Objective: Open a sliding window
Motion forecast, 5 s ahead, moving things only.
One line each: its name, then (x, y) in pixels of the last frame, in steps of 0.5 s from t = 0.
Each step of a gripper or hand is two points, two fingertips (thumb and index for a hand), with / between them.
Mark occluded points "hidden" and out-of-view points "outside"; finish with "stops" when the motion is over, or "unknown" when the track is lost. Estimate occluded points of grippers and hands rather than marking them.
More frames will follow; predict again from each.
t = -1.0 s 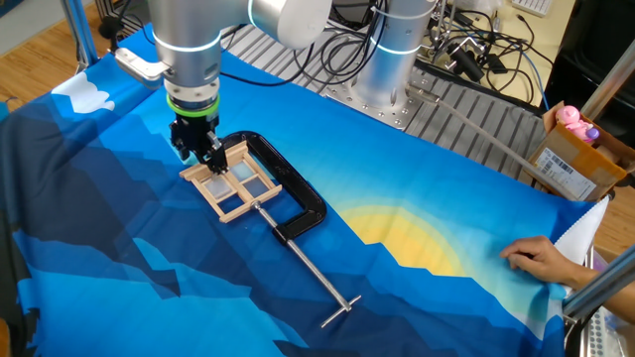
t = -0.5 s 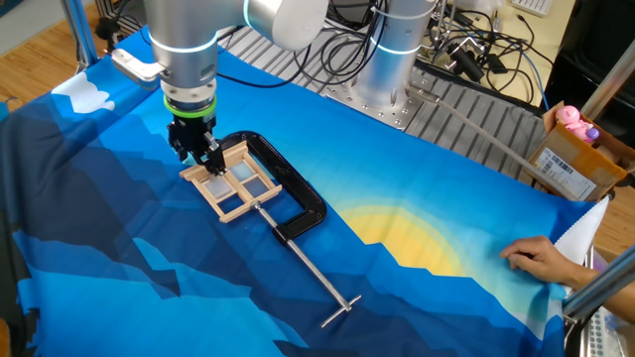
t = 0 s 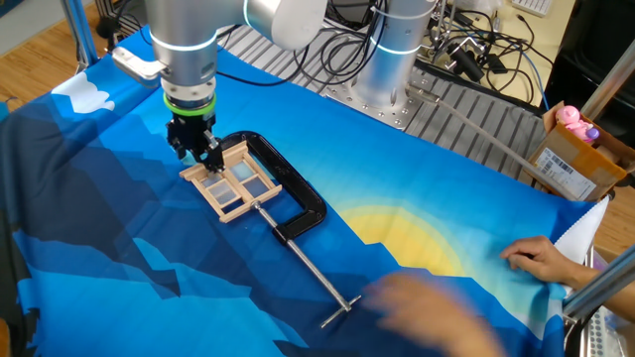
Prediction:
hand on the left: (405, 275)/(369, 287) (376, 286)/(356, 294) (376, 292)/(356, 299) (400, 298)/(375, 303) (415, 302)/(387, 305) stops
gripper: (210, 177)/(183, 159) (209, 169)/(180, 151) (216, 179)/(188, 159) (226, 189)/(198, 168) (231, 196)/(215, 183) (233, 198)/(231, 197) (236, 202)/(236, 202) (236, 203)/(236, 203) (233, 202)/(233, 202) (231, 201)/(225, 196) (231, 202)/(225, 196)

